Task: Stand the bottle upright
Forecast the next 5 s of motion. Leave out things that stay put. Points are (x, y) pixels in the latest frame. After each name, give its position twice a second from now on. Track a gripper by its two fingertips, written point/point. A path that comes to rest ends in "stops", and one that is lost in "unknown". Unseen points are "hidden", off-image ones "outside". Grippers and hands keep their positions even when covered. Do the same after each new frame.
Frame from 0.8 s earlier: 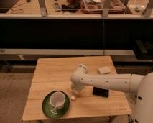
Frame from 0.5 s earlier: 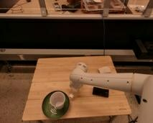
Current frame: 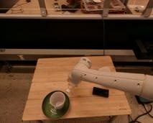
clear plastic bottle with white cap: (73, 85) (72, 84) (72, 81) (71, 76) (72, 75) (74, 75) (75, 75) (76, 75) (76, 73) (77, 74) (78, 76)
robot's right gripper: (72, 82)/(69, 80) (72, 83)/(69, 81) (72, 79)/(69, 76) (71, 74)/(69, 70) (72, 73)/(71, 69) (72, 73)/(71, 69) (73, 74)/(74, 70) (75, 74)/(76, 70) (75, 74)/(76, 69) (78, 68)/(79, 65) (77, 73)/(78, 69)

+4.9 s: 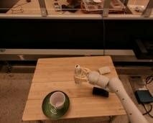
clear plastic bottle with white cap: (78, 75) (78, 77) (78, 79) (78, 81) (78, 83) (77, 83) (77, 84) (77, 85) (77, 85) (78, 85) (79, 85)
robot's right gripper: (77, 72)/(79, 69) (77, 75)/(79, 71) (77, 77)/(78, 73) (77, 79)/(78, 75) (77, 79)/(78, 76) (77, 80)/(78, 76) (76, 81)/(78, 77) (76, 81)/(77, 78) (75, 85)/(79, 76) (75, 88)/(81, 74) (75, 88)/(82, 74)

